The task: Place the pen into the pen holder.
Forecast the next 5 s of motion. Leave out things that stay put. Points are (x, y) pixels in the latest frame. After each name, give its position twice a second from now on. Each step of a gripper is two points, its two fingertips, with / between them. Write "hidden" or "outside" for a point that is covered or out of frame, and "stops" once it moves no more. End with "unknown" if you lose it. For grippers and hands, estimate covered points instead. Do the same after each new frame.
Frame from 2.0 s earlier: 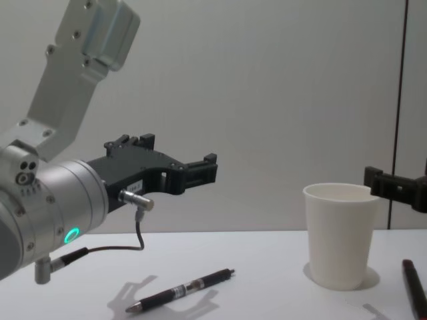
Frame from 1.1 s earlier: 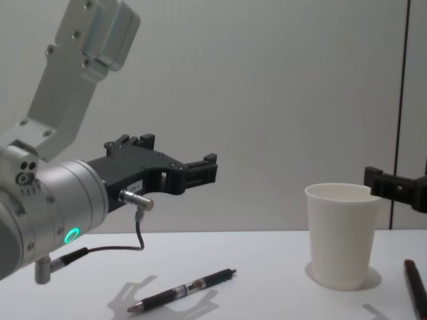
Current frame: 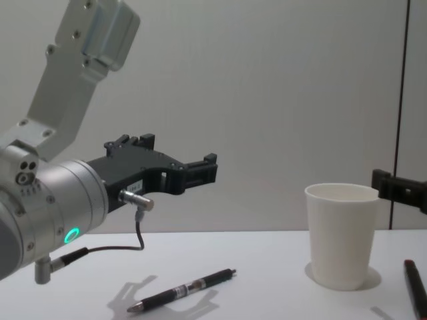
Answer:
right gripper: (376, 178)/(426, 169) (398, 182)/(426, 173) (417, 187)/(426, 180) outside outside (387, 256)/(426, 255) (379, 269)/(426, 268) (375, 278)/(426, 278) (383, 281)/(425, 280) (396, 282)/(420, 281) (404, 278)/(416, 276)

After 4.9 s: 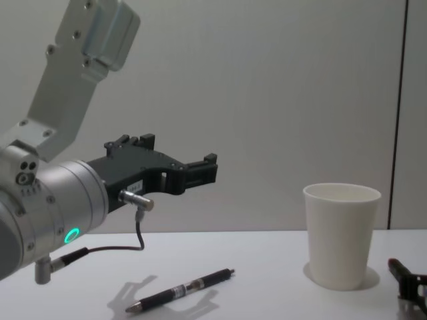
black marker with red ends: (414, 290) (419, 269) (425, 215) (426, 150) (409, 119) (380, 114) (350, 109) (333, 131) (333, 157) (336, 184) (340, 211)
right gripper: (403, 282)/(415, 280) (407, 262)/(420, 259) (418, 206)/(425, 203) (417, 141)/(426, 137) (396, 109)/(409, 105) (366, 103)/(380, 98) (336, 98)/(351, 92) (320, 121)/(334, 115) (308, 130)/(332, 121) (297, 137)/(334, 123) (287, 143)/(335, 125)

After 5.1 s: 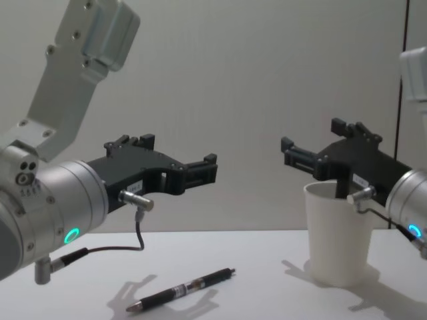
left gripper: (149, 139)/(212, 159) (149, 139)/(212, 159) (149, 139)/(212, 159) (149, 139)/(212, 159) (149, 139)/(212, 159) (149, 139)/(212, 159) (153, 141)/(215, 161) (150, 149)/(210, 168) (137, 164)/(192, 185) (147, 185)/(195, 210) (156, 213)/(198, 239)
right gripper: (285, 144)/(336, 125) (307, 131)/(361, 114) (329, 123)/(385, 109) (347, 140)/(404, 128) (364, 165)/(423, 154) (367, 172)/(426, 162) stops

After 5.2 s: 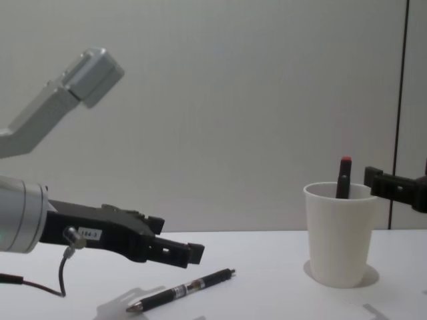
black retractable pen: (181, 291) (181, 291) (181, 291) (181, 291) (181, 291) (181, 291) (181, 291) (181, 291) (180, 290) (181, 288) (182, 261)
left gripper: (160, 225)/(199, 253) (156, 242)/(195, 268) (152, 257)/(191, 283) (149, 269)/(188, 296) (148, 274)/(188, 300) (148, 276)/(188, 301) (150, 278)/(187, 300) (157, 281)/(184, 297) (166, 285)/(180, 293) (169, 286)/(177, 291) (171, 259)/(179, 265)

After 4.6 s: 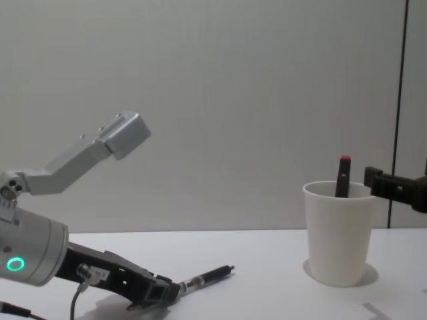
black retractable pen: (181, 288) (182, 257) (183, 201) (200, 135) (232, 97) (274, 102) (298, 114) (305, 119) stops
left gripper: (169, 285)/(177, 291) (171, 255)/(179, 261) (170, 202)/(179, 208) (184, 142)/(194, 147) (214, 106)/(225, 111) (252, 112)/(264, 117) (273, 125)/(285, 132) (281, 131)/(292, 137) stops
right gripper: (369, 175)/(426, 165) (369, 175)/(426, 165) (369, 175)/(426, 165) (369, 175)/(426, 165) (369, 175)/(426, 165) (369, 175)/(426, 165) (369, 175)/(426, 165) (363, 170)/(421, 164) (360, 150)/(413, 160) (375, 109)/(412, 142) (374, 75)/(401, 122)

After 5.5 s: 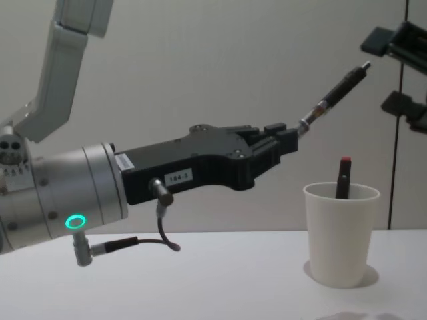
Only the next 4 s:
black retractable pen: (308, 121) (308, 121) (308, 121) (308, 121) (308, 121) (308, 121) (308, 121) (310, 119) (315, 115)
left gripper: (283, 132)/(294, 139) (283, 132)/(294, 139) (283, 132)/(294, 139) (283, 132)/(294, 139) (283, 132)/(294, 139) (282, 131)/(297, 140) (278, 129)/(303, 143) (270, 126)/(315, 147) (265, 125)/(318, 150)
right gripper: (368, 41)/(388, 102) (331, 60)/(356, 117) (307, 68)/(335, 124) (297, 74)/(321, 121) (300, 86)/(315, 111) (303, 90)/(313, 108) (304, 93)/(311, 107) (305, 91)/(312, 105) (309, 87)/(316, 101)

